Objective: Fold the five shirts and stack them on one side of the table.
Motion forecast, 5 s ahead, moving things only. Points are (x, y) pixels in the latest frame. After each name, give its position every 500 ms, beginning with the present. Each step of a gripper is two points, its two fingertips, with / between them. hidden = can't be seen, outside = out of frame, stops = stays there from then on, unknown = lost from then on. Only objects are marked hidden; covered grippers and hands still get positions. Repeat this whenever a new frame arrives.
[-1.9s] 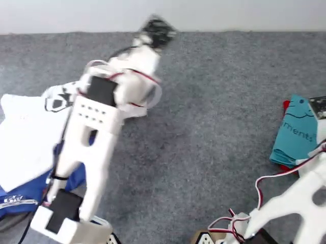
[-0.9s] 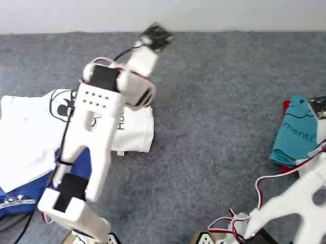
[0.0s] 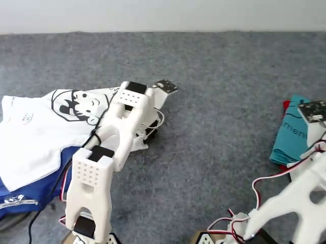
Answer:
white printed shirt: (63, 131) (92, 125) (139, 127) (145, 131) stops
blue shirt: (38, 160) (38, 160) (38, 160) (38, 160) (39, 159) (40, 159) (27, 153) (25, 155) (24, 157) (19, 159) (14, 160)
dark grey shirt: (45, 173) (45, 173) (45, 173) (45, 173) (45, 173) (45, 173) (46, 168) (46, 168) (44, 168) (33, 164) (28, 161)
left gripper: (147, 140)/(140, 136) (176, 108)/(172, 105) (218, 127)/(214, 123) (166, 114)/(145, 104) (108, 140)/(96, 135) (51, 165)/(46, 165) (9, 181)/(6, 183) (24, 169)/(22, 170) (54, 147)/(48, 148) (37, 159)/(32, 160) (6, 163)/(1, 165)
right gripper: (294, 184)/(299, 185) (294, 184)/(299, 185) (294, 184)/(299, 185) (294, 184)/(299, 185) (294, 184)/(299, 185) (294, 184)/(299, 185) (294, 184)/(299, 185) (292, 183)/(296, 184) (288, 181)/(292, 182) (288, 181)/(292, 182) (285, 183)/(290, 184)

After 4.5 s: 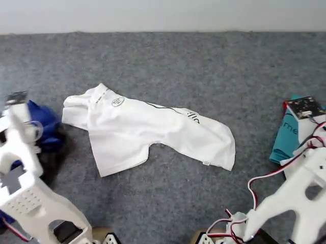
white printed shirt: (145, 131) (145, 131) (145, 131) (145, 131) (145, 131) (145, 131) (145, 129) (140, 129) (135, 129) stops
blue shirt: (19, 159) (14, 160) stops
left gripper: (37, 159)/(32, 160) (6, 163)/(1, 165) (52, 162)/(40, 159) (108, 170)/(88, 161) (112, 174)/(93, 163) (108, 171)/(100, 167) (98, 149)/(94, 147) (82, 144)/(78, 142) (65, 138)/(61, 137) (62, 137)/(58, 136) (62, 132)/(58, 131)
right gripper: (288, 181)/(292, 182) (285, 183)/(290, 184) (285, 183)/(290, 184) (285, 183)/(290, 184) (285, 183)/(290, 184) (285, 183)/(290, 184) (284, 182)/(288, 183) (236, 178)/(246, 174) (188, 174)/(205, 165) (181, 172)/(192, 166) (189, 165)/(194, 162)

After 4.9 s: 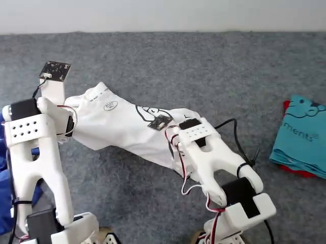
white printed shirt: (133, 129) (138, 119) (142, 109) (153, 94) (146, 113) (144, 141) (156, 139) (156, 134) (156, 137) (155, 141) (156, 144)
left gripper: (62, 137)/(58, 136) (63, 113)/(58, 112) (64, 89)/(58, 87) (35, 37)/(27, 35) (6, 63)/(4, 63) (31, 71)/(29, 70) (80, 64)/(75, 62) (85, 60)/(81, 58) (88, 84)/(83, 82) (90, 109)/(86, 106) (94, 136)/(89, 134)
right gripper: (183, 172)/(188, 169) (211, 139)/(216, 136) (238, 106)/(243, 102) (279, 44)/(285, 43) (308, 58)/(317, 53) (274, 88)/(281, 84) (242, 91)/(247, 88) (235, 82)/(239, 79) (234, 96)/(238, 93) (232, 111)/(237, 108) (234, 124)/(238, 121)

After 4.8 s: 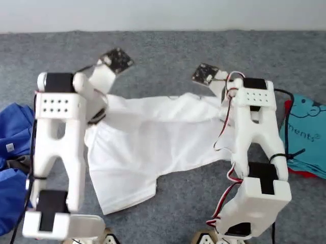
left gripper: (92, 124)/(88, 121) (96, 156)/(92, 152) (101, 188)/(96, 184) (104, 191)/(90, 180) (92, 176)/(76, 163) (93, 150)/(78, 143) (96, 139)/(86, 134) (91, 127)/(86, 125) (87, 125)/(80, 122) (82, 124)/(74, 121) (74, 128)/(68, 126)
right gripper: (232, 119)/(236, 116) (237, 131)/(241, 128) (241, 142)/(246, 140) (243, 142)/(249, 140) (248, 137)/(261, 134) (233, 118)/(246, 113) (223, 109)/(236, 102) (223, 113)/(235, 106) (225, 135)/(239, 130) (226, 155)/(241, 150) (226, 162)/(240, 157)

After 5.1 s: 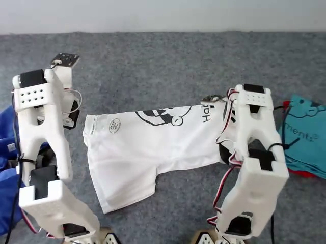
white printed shirt: (155, 146) (158, 145) (160, 143) (163, 145) stops
left gripper: (72, 129)/(66, 127) (72, 129)/(66, 127) (72, 129)/(66, 127) (72, 129)/(66, 127) (95, 142)/(89, 139) (63, 157)/(58, 156) (32, 172)/(27, 173) (6, 186)/(1, 188) stops
right gripper: (226, 164)/(239, 159) (236, 154)/(245, 151) (246, 145)/(250, 143) (249, 147)/(261, 144) (235, 149)/(248, 145) (201, 163)/(212, 156) (167, 176)/(176, 166) (135, 193)/(142, 181) (127, 208)/(133, 194) (122, 205)/(129, 191) (120, 203)/(127, 188)

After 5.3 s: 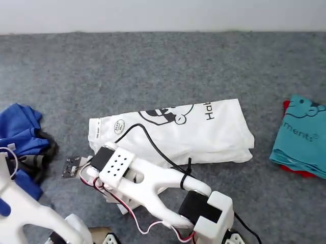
white printed shirt: (163, 145) (163, 145) (162, 146) (162, 147) (162, 147) (162, 147) (162, 148) (165, 142) (168, 138) stops
right gripper: (123, 204)/(130, 189) (124, 205)/(131, 189) (120, 209)/(128, 193) (123, 212)/(130, 199) (131, 209)/(134, 205) (131, 208)/(134, 204) (131, 206)/(133, 202) (126, 175)/(128, 171) (130, 145)/(132, 141) (131, 135)/(137, 127) (130, 136)/(139, 125)

